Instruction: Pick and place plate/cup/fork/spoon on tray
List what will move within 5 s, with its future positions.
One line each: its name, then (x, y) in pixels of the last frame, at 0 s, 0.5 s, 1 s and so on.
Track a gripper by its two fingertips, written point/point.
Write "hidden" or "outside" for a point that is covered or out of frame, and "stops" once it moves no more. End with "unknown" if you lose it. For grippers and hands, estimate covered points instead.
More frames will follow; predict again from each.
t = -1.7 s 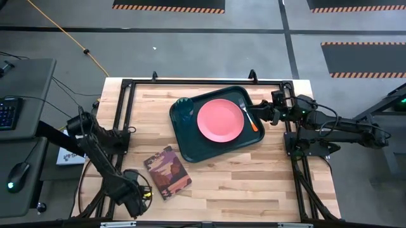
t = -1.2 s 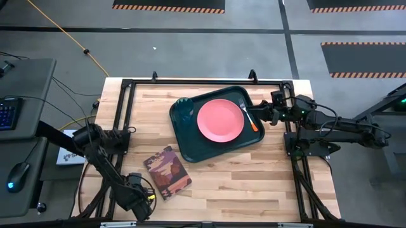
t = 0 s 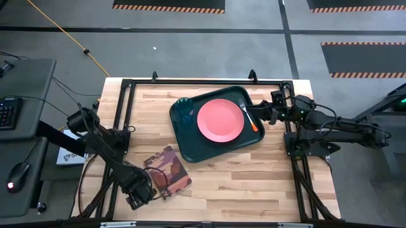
black spoon: hidden hidden hidden hidden (136, 191) hidden hidden hidden hidden (186, 157) (194, 157)
robot's left gripper: (124, 190)/(129, 199) (123, 194)/(126, 203) (128, 190)/(131, 199) (131, 187)/(134, 196) (137, 180)/(146, 181) (133, 188)/(142, 189) (138, 185)/(143, 185) (137, 180)/(137, 180) (145, 174)/(145, 174) (185, 159)/(185, 159) (204, 152)/(204, 152)
robot's right gripper: (247, 109)/(246, 107) (247, 110)/(246, 108) (247, 110)/(246, 108) (247, 110)/(246, 108) (247, 110)/(246, 108) (246, 110)/(246, 109) (246, 109)/(246, 107) (246, 109)/(246, 107) (246, 109)/(246, 108) (239, 120)/(237, 119) (226, 137)/(224, 136)

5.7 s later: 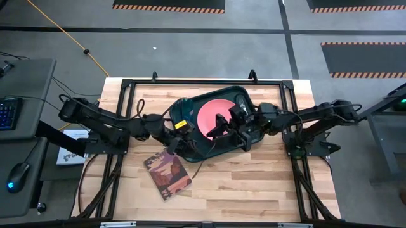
black spoon: (205, 158) (207, 155) (220, 160) (252, 171) (274, 170) (274, 170) (274, 170) (274, 170) (273, 170) (273, 169) (255, 161)
robot's left gripper: (205, 159)/(205, 159) (206, 157)/(206, 157) (209, 148)/(209, 148) (210, 141)/(210, 141) (210, 141)/(210, 141) (210, 138)/(210, 138) (209, 119)/(209, 119) (203, 102)/(203, 102) (203, 98)/(203, 98) stops
robot's right gripper: (214, 141)/(208, 136) (214, 146)/(208, 141) (213, 144)/(213, 144) (219, 133)/(219, 133) (239, 140)/(239, 140) (262, 171)/(262, 171) (277, 174)/(277, 174) (272, 168)/(280, 169) (270, 167)/(280, 168) (273, 165)/(274, 166) (256, 160)/(256, 160)

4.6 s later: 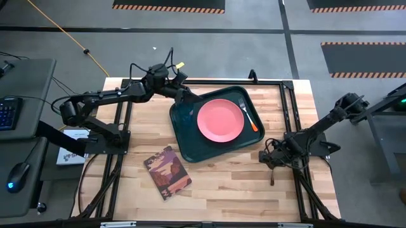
black spoon: (273, 169) (250, 159) (234, 120) (226, 112) (213, 108) (208, 107) (207, 106) (206, 105) (204, 88) (204, 72) (207, 78)
robot's left gripper: (202, 100)/(202, 100) (203, 96)/(203, 96) (209, 108)/(209, 108) (211, 113)/(208, 110) (208, 117)/(202, 112) (204, 120)/(197, 115) (203, 122)/(197, 118) (199, 118)/(199, 118) (197, 103)/(197, 103) (199, 90)/(199, 90) (204, 97)/(204, 97)
robot's right gripper: (272, 165)/(273, 165) (249, 153)/(249, 153) (237, 116)/(237, 116) (231, 105)/(231, 105) (216, 102)/(216, 102) (212, 96)/(212, 96) (209, 98)/(209, 98) (210, 98)/(209, 98) (217, 96)/(213, 92) (222, 83)/(224, 79) (219, 72)/(222, 68)

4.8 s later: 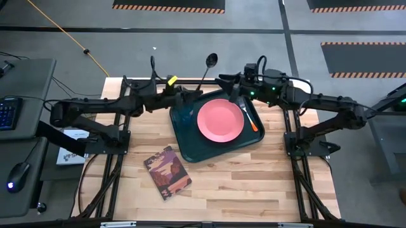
black spoon: (206, 74) (208, 83) (209, 86) (210, 89) (217, 91) (245, 97) (251, 104) (241, 105) (236, 106) (236, 107) (243, 111)
robot's left gripper: (203, 92)/(203, 92) (205, 100)/(205, 100) (205, 105)/(205, 105) (205, 106)/(205, 106) (205, 106)/(205, 106) (203, 97)/(202, 98) (198, 83)/(196, 84) stops
robot's right gripper: (217, 79)/(220, 76) (219, 70)/(222, 67) (218, 74)/(220, 72) (218, 75)/(219, 73) (227, 75)/(227, 75) (258, 83)/(258, 83) (256, 93)/(256, 93) (249, 89)/(249, 89) (242, 91)/(242, 91) (245, 90)/(245, 90) (241, 115)/(241, 115)

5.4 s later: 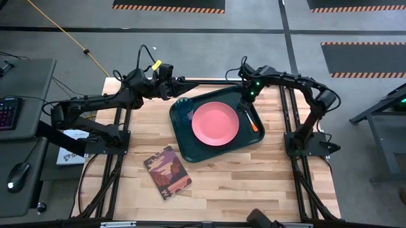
robot's left gripper: (199, 84)/(196, 85) (199, 84)/(196, 85) (199, 84)/(196, 85) (199, 86)/(196, 87) (200, 88)/(197, 89) (198, 90)/(195, 91) (192, 106)/(192, 106) (171, 112)/(171, 112) (162, 116)/(162, 116) stops
robot's right gripper: (239, 109)/(239, 109) (237, 107)/(237, 107) (235, 105)/(235, 105) (235, 104)/(236, 103) (236, 106)/(237, 104) (239, 91)/(242, 89) (230, 99)/(230, 98) (221, 107)/(221, 107) (225, 115)/(225, 115) (242, 122)/(242, 122) (260, 127)/(260, 127)

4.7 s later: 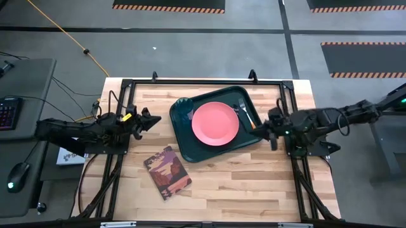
robot's left gripper: (161, 119)/(161, 119) (161, 118)/(161, 118) (163, 120)/(163, 120) (163, 120)/(163, 120) (160, 122)/(160, 122) (159, 133)/(159, 133) stops
robot's right gripper: (249, 131)/(249, 131) (268, 123)/(268, 123) (258, 131)/(258, 131) (255, 139)/(255, 139) stops

